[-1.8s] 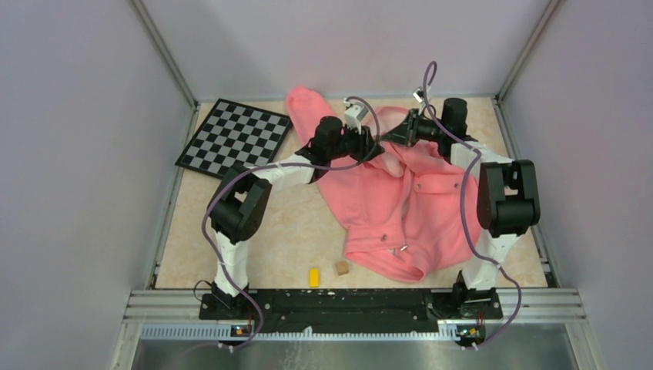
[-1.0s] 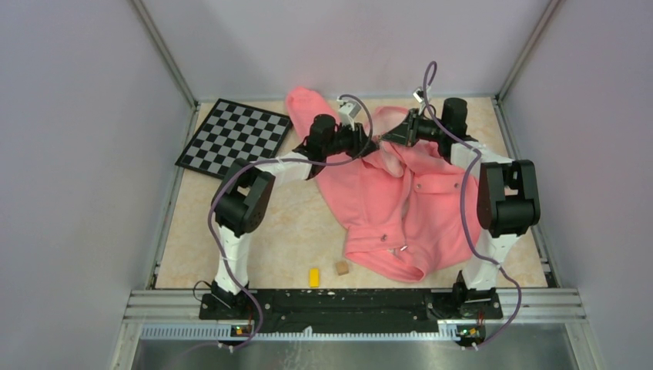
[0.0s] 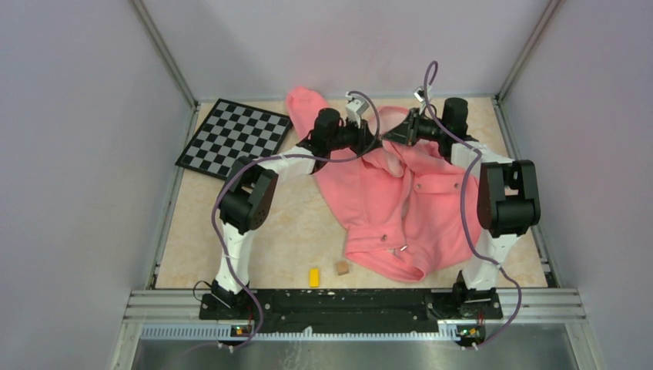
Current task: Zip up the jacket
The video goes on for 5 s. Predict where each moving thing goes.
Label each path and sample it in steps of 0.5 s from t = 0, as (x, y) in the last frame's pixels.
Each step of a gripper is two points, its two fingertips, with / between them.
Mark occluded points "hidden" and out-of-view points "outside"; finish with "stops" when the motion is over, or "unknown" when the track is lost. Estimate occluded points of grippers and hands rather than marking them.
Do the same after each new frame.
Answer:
robot's left gripper: (380, 142)/(381, 143) (381, 144)/(382, 144) (379, 149)/(381, 150) (383, 147)/(384, 147) (386, 140)/(388, 140) (397, 138)/(398, 139) (395, 174)/(395, 174) (392, 145)/(399, 148) (396, 111)/(399, 118) (400, 121)/(402, 126) (400, 126)/(400, 127)
robot's right gripper: (382, 136)/(382, 136) (382, 135)/(382, 135) (382, 137)/(382, 137) (384, 132)/(384, 132) (388, 124)/(388, 124) (406, 113)/(406, 113) (428, 94)/(429, 94) (414, 100)/(414, 100) (404, 111)/(404, 111) stops

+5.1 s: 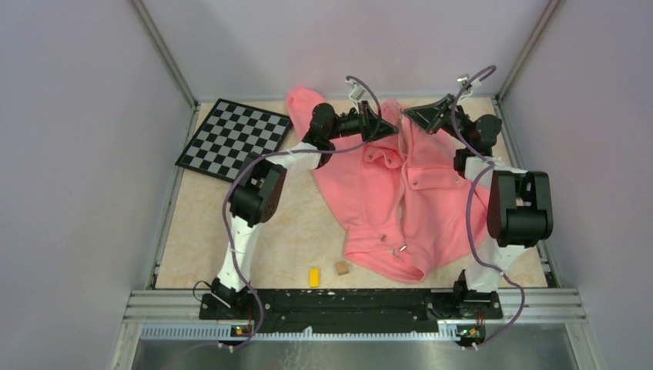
robot's left gripper: (398, 129)/(398, 130) (400, 122)/(404, 127) (394, 112)/(400, 118) (403, 120)/(405, 124) (403, 124)/(404, 126) (403, 124)/(404, 127) (405, 122)/(406, 124) (402, 124)/(403, 125) (409, 121)/(410, 122) (412, 133)/(414, 134) (411, 149)/(413, 150)
robot's right gripper: (404, 109)/(404, 109) (406, 107)/(406, 107) (406, 107)/(406, 107) (407, 107)/(407, 107) (406, 108)/(406, 108) (406, 108)/(406, 108) (407, 107)/(407, 107) (407, 106)/(407, 106) (412, 100)/(412, 100) (418, 90)/(419, 90) (440, 75)/(440, 75)

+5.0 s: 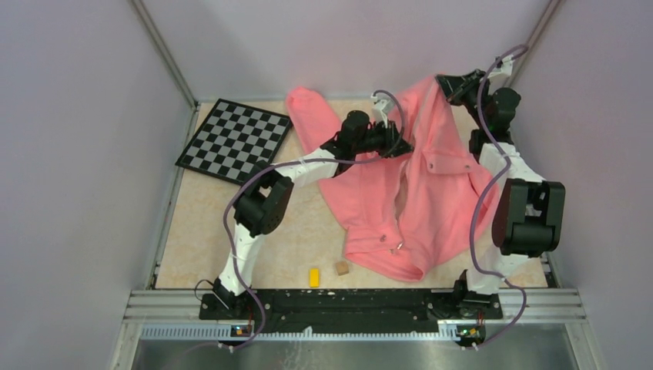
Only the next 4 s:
robot's left gripper: (411, 149)/(413, 149) (408, 194)/(410, 195) (406, 221)/(408, 222) (396, 234)/(398, 236) (387, 244)/(389, 245) (388, 253)/(396, 260) (375, 229)/(388, 244) (347, 146)/(367, 171) (282, 99)/(313, 128)
robot's right gripper: (440, 75)/(440, 75) (468, 83)/(468, 83) (473, 86)/(473, 86) (471, 91)/(471, 91) (471, 90)/(471, 90) (471, 95)/(491, 106) (433, 139)/(460, 145) (471, 136)/(506, 135) (550, 162)/(596, 162)

